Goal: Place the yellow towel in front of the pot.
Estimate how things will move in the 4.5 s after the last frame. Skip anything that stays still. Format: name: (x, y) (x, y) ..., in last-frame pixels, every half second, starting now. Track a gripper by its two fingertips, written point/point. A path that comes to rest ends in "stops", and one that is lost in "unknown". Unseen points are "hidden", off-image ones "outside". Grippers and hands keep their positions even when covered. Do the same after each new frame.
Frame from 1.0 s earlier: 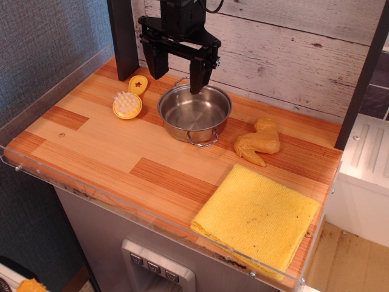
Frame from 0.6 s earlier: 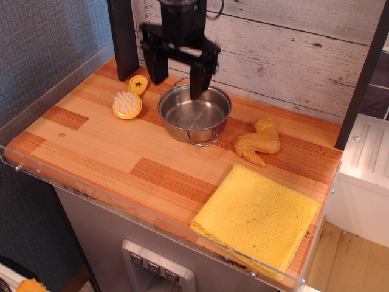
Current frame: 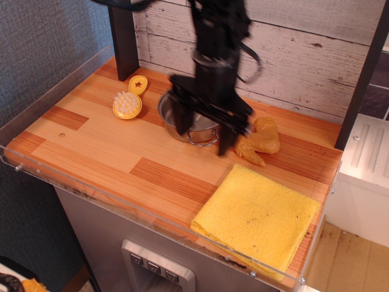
yellow towel: (256, 218) (256, 218) (256, 218) (256, 218) (236, 218) (203, 202) (153, 179) (127, 165) (123, 162) (123, 162)
black robot gripper: (182, 133)/(222, 155) (212, 177)/(255, 202) (236, 204)/(283, 229) (235, 212)/(279, 239) (215, 214)/(260, 235) (182, 199)/(223, 219) (132, 177)/(168, 195) (111, 152)/(143, 170) (119, 133)/(151, 153) (114, 123)/(149, 143)

